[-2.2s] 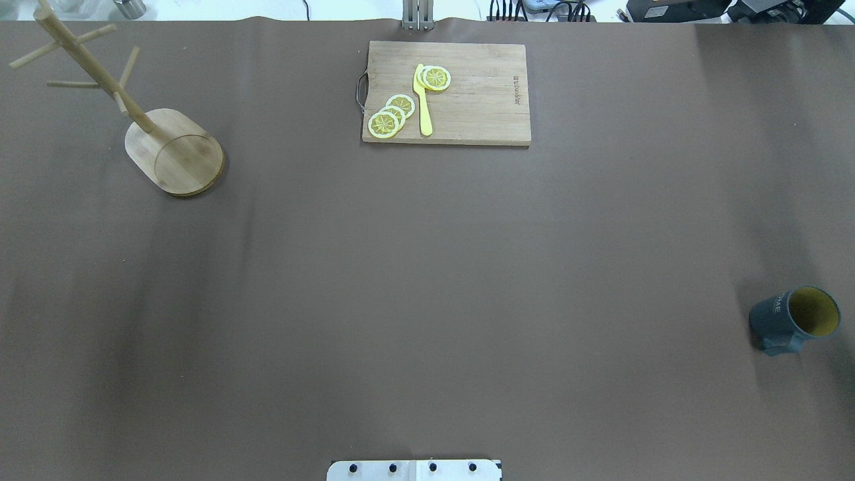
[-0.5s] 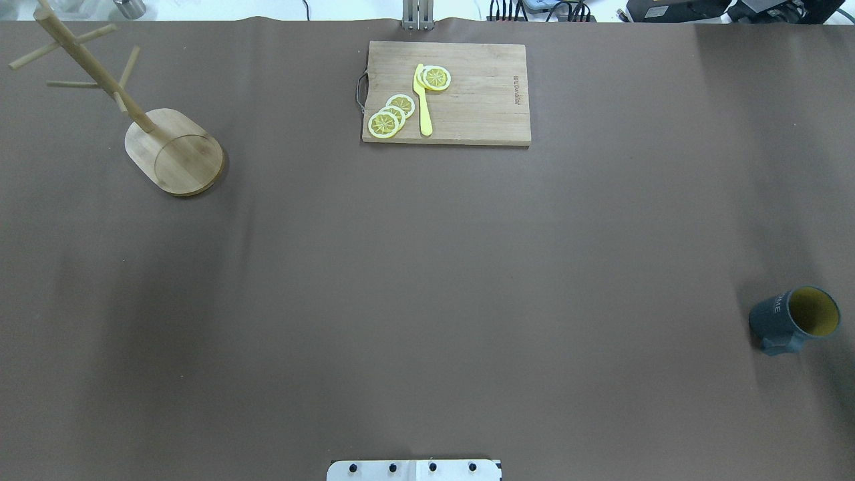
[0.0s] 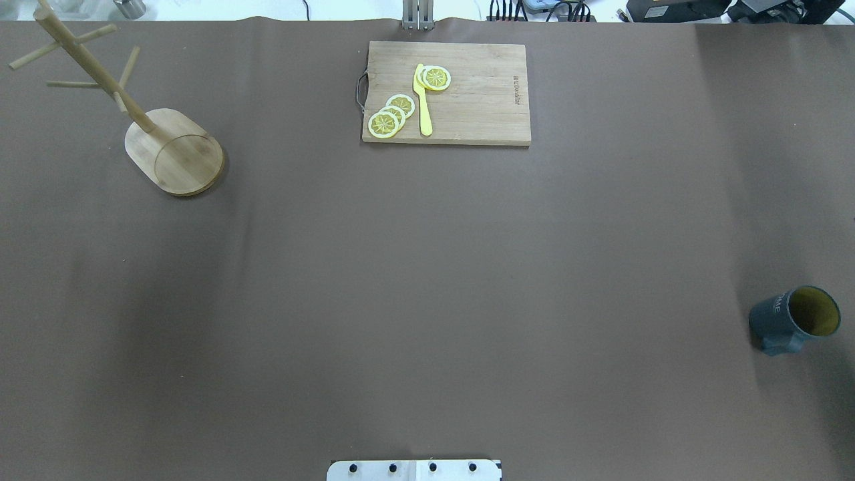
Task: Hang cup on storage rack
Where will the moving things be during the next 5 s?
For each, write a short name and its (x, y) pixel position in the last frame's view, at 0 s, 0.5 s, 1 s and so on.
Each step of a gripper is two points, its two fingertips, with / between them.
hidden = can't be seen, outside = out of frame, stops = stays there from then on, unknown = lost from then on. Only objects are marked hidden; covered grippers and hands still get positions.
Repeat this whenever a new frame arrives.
blue mug with yellow interior: (794, 318) (794, 318) (794, 318) (794, 318) (794, 318) (790, 305) (778, 271) (705, 219) (611, 176) (514, 196) (442, 218)
robot's right gripper: outside (827, 289)/outside (824, 306)/outside (803, 304)/(842, 286) (804, 302)/(826, 291) (810, 292)/(812, 291) (807, 262)/(809, 261) (748, 193)/(750, 193) (640, 169)/(643, 170) (542, 200)/(544, 201) (459, 226)/(461, 227)

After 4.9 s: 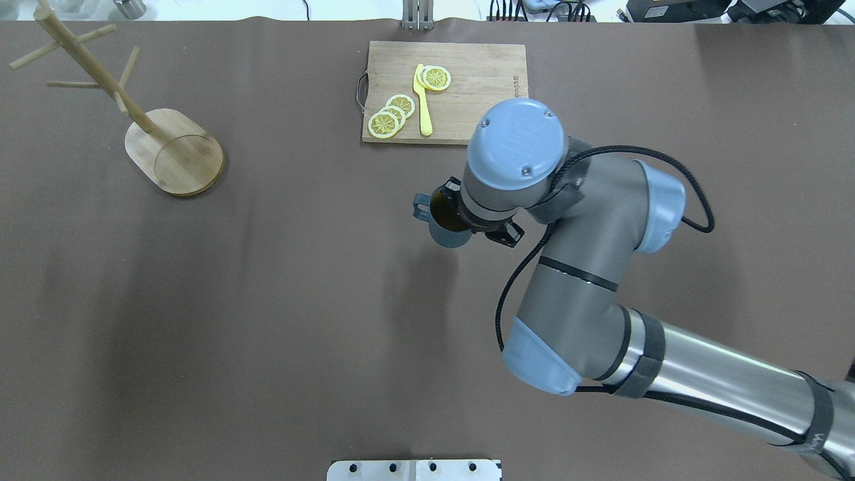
blue mug with yellow interior: (449, 215) (415, 231) (409, 236) stops
robot's left gripper: outside outside outside outside outside outside outside/(26, 152) (100, 152)/(136, 169) (199, 158)/(234, 178) (272, 178)/(308, 199) (312, 193)/(347, 215)
robot's right gripper: (473, 222)/(476, 223) (427, 239)/(429, 241) (417, 245)/(423, 252) (408, 228)/(438, 255) (449, 194)/(499, 221) (545, 165)/(600, 180) (676, 143)/(733, 146) (803, 146)/outside outside outside outside

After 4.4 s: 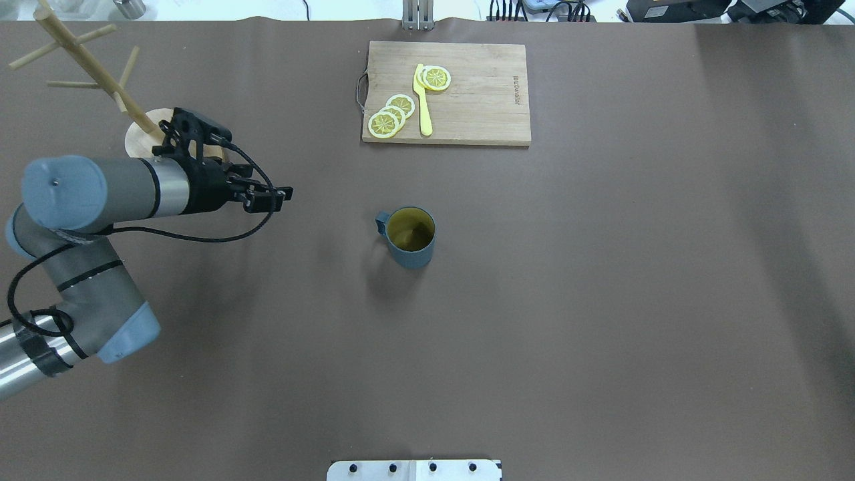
blue mug with yellow interior: (409, 237) (409, 237) (409, 237) (409, 237) (410, 237) (411, 237) (412, 237) (413, 237) (414, 238) (403, 203) (388, 152)
robot's left gripper: (254, 171)/(290, 193) (305, 189)/(340, 212) (320, 200)/(354, 223) (337, 214)/(371, 236) (349, 219)/(381, 241) (365, 221)/(387, 236) (373, 221)/(391, 232) (379, 221)/(393, 229) (389, 222)/(391, 223) (379, 195)/(381, 196) (359, 151)/(361, 151)

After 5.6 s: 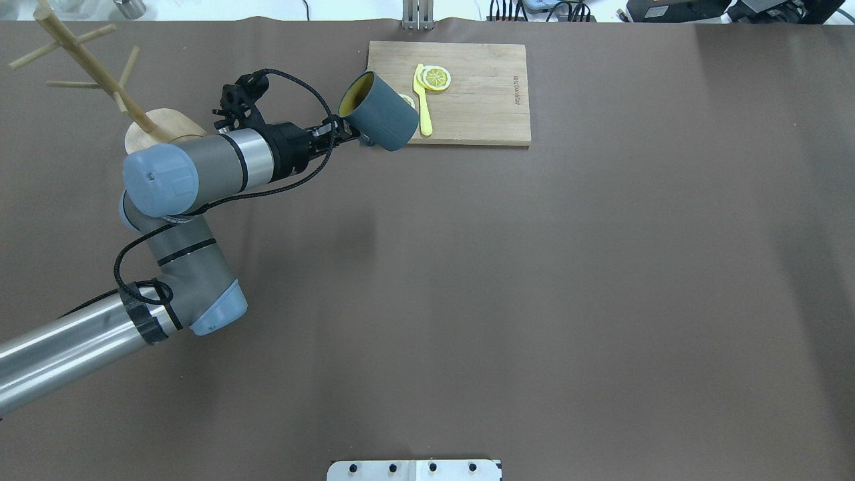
blue mug with yellow interior: (378, 111) (335, 46) (283, 16) (226, 5) (188, 8) (161, 15) (141, 23) (128, 32) (120, 38) stops
robot's left gripper: (354, 130)/(356, 129) (334, 82)/(334, 79) (291, 37)/(290, 34) (247, 35)/(245, 32) (222, 43)/(220, 41) (194, 51)/(192, 49) (179, 55)/(177, 53) (164, 68)/(162, 66) (158, 77)/(156, 75) (156, 80)/(154, 78) (162, 86)/(149, 72)

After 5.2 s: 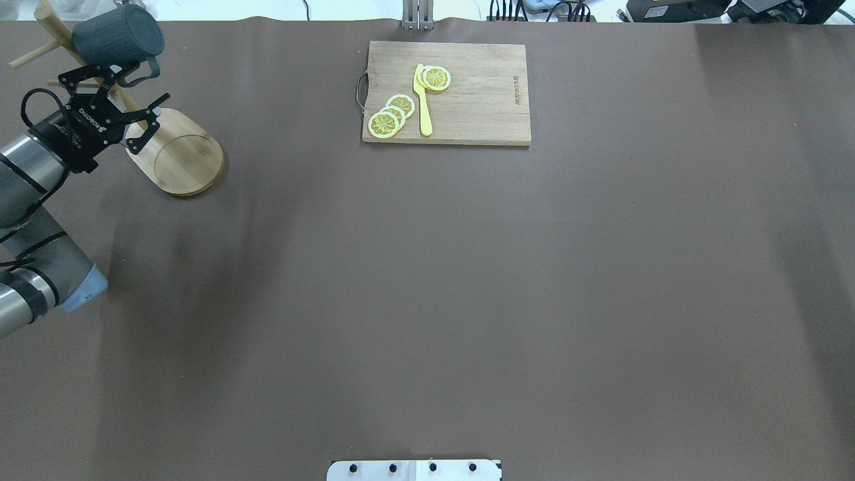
robot's left gripper: (168, 93)/(141, 65) (171, 98)/(125, 50) (169, 91)/(119, 39) (168, 88)/(115, 33) (175, 110)/(133, 59) (167, 129)/(141, 98) (159, 127)/(168, 132) (117, 114)/(147, 139) (53, 96)/(92, 129) outside outside

